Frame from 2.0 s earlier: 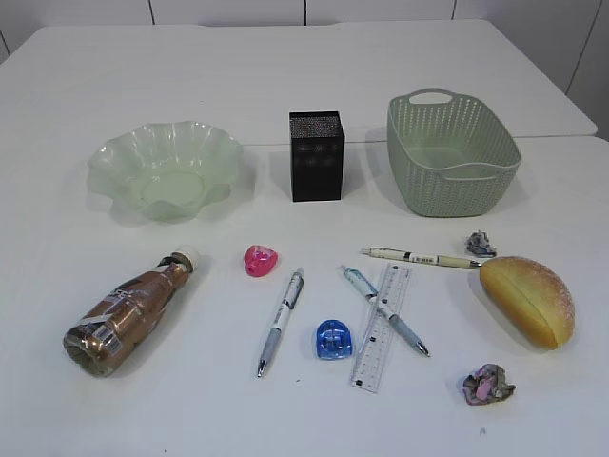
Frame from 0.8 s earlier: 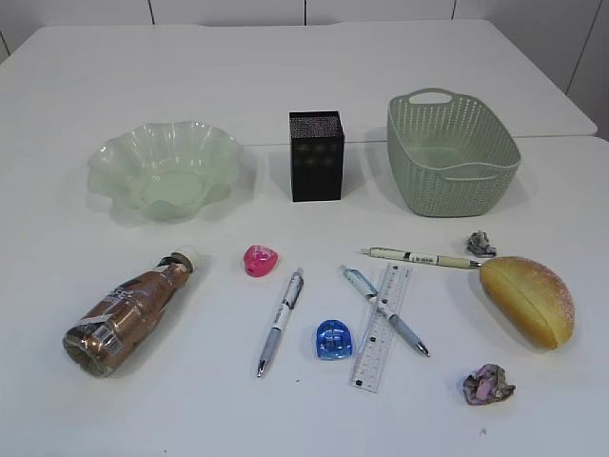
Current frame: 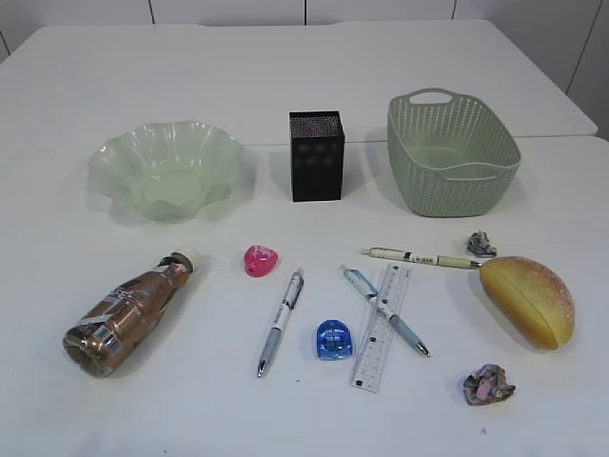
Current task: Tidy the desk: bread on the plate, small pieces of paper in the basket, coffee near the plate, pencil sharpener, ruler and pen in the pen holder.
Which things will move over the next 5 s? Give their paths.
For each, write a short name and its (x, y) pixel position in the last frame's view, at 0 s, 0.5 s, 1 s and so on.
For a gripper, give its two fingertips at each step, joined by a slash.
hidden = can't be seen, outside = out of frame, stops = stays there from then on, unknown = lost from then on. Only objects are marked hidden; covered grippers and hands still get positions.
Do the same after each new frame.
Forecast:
sugared bread roll: (527, 301) (527, 301) (527, 301) (527, 301) (527, 301) (527, 301) (527, 301) (528, 301) (528, 303) (533, 297) (550, 250)
robot's right gripper: outside outside outside outside (584, 301)/outside (556, 314)/(605, 310) (540, 320)/(594, 316) (529, 325)/(582, 323) (535, 333)/(571, 331) (543, 339)/(570, 338) (572, 282)/(599, 278)

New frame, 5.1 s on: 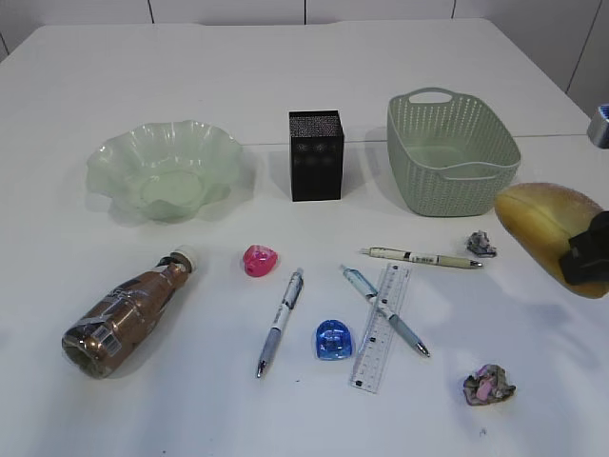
sugared bread roll: (554, 239) (496, 237) (454, 227) (420, 218) (387, 225) (353, 240) (349, 237) stops
robot's left gripper: outside outside/(18, 236) (45, 221)/(62, 244) (112, 183)/(112, 198) (129, 127)/(123, 135) (194, 177)/(183, 200) (251, 194)/(252, 213) (298, 174)/(308, 190) (311, 196)/(322, 212) (315, 189)/(326, 200) (316, 192)/(326, 197)
robot's right gripper: (572, 274)/(599, 269) (524, 277)/(542, 264) (481, 278)/(491, 262) (453, 260)/(459, 244) (406, 282)/(411, 260) (387, 306)/(391, 279) (383, 303)/(387, 277) (380, 300)/(384, 275) (381, 308)/(385, 282) stops

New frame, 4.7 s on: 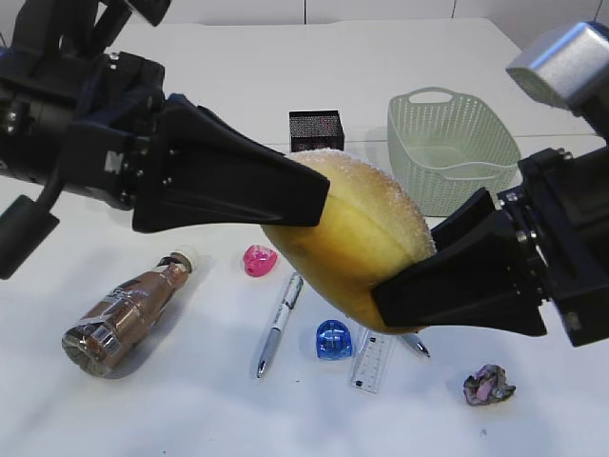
sugared bread roll: (348, 240) (345, 240) (344, 236) (343, 233) (343, 231) (343, 234) (305, 208) (249, 168) (198, 128) (130, 87) (132, 110)
robot's left gripper: (315, 190)/(326, 199) (317, 194)/(324, 197) (318, 195)/(323, 197) (320, 187)/(325, 187) (320, 186)/(325, 186) (320, 186)/(324, 186) (286, 172)/(289, 171) (217, 130)/(218, 128) (164, 94)/(171, 91) (90, 53)/(105, 49) (107, 89)/(122, 85)
robot's right gripper: (380, 306)/(384, 281) (380, 306)/(383, 280) (378, 305)/(381, 279) (374, 297)/(377, 273) (373, 307)/(379, 269) (372, 310)/(380, 269) (372, 303)/(383, 264) (371, 291)/(386, 255) (371, 277)/(389, 243) (371, 273)/(390, 240) (371, 271)/(391, 238)

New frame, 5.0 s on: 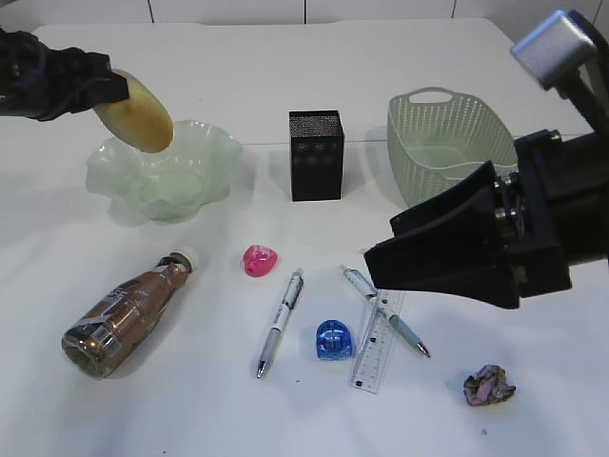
sugared bread roll: (132, 110) (147, 114) (155, 144) (163, 144) (163, 142) (167, 146) (164, 144) stops
robot's left gripper: (107, 89)/(122, 85) (129, 94)/(143, 94) (144, 123)/(156, 130) (156, 125)/(167, 133) (152, 120)/(171, 136) (139, 101)/(169, 125) (141, 79)/(175, 103) (99, 23)/(145, 42) (40, 51)/(95, 62) (47, 131)/(102, 144) (83, 153)/(132, 156)
robot's right gripper: (371, 271)/(391, 238) (372, 265)/(393, 233) (376, 260)/(399, 228) (378, 264)/(400, 231) (379, 265)/(401, 232) (379, 261)/(402, 228) (380, 259)/(403, 227) (384, 243)/(410, 213) (408, 235)/(440, 205) (432, 257)/(466, 228) (435, 264)/(469, 235)

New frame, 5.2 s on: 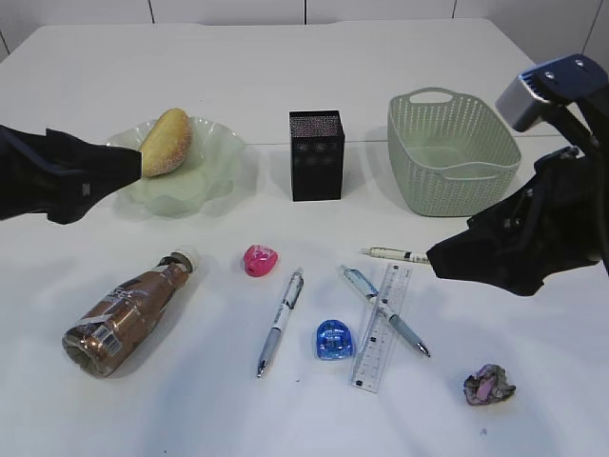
robot's left gripper: (84, 152)/(132, 159) (86, 154)/(131, 155) (87, 148)/(128, 185) (90, 146)/(102, 195) (100, 106)/(107, 134) (73, 61)/(84, 87) (99, 80)/(110, 106) (101, 73)/(118, 91) (94, 66)/(113, 74) (72, 108)/(91, 116) (36, 129)/(56, 137)
robot's right gripper: (435, 264)/(469, 236) (435, 265)/(469, 236) (435, 265)/(469, 236) (435, 265)/(469, 236) (435, 265)/(469, 236) (435, 265)/(469, 236) (435, 265)/(469, 236) (435, 269)/(468, 239) (461, 297)/(499, 273) (533, 352)/(575, 324) (526, 360)/(570, 336)

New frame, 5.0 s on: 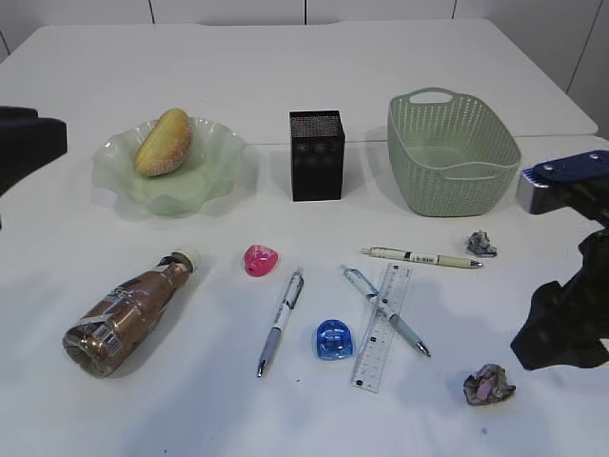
crumpled pink-grey paper ball: (488, 385) (488, 385) (488, 385) (488, 385) (488, 385) (486, 389) (485, 382) (484, 347) (464, 237) (456, 160) (462, 153)
robot's left gripper: (33, 121)/(53, 129) (42, 157)/(62, 166) (42, 157)/(62, 166) (42, 157)/(62, 166) (42, 157)/(61, 166) (42, 157)/(61, 166) (42, 157)/(61, 166) (42, 157)/(61, 166) (61, 158)/(79, 168) (132, 182)/(144, 197) (164, 385)/(164, 418)
robot's right gripper: (528, 358)/(572, 333) (504, 382)/(548, 362) (471, 395)/(514, 377) (469, 387)/(512, 369) (468, 396)/(509, 380) (479, 393)/(498, 386) (489, 391)/(490, 390) (489, 351)/(490, 350) (467, 233)/(469, 233) (461, 154)/(462, 154) (466, 148)/(467, 148)

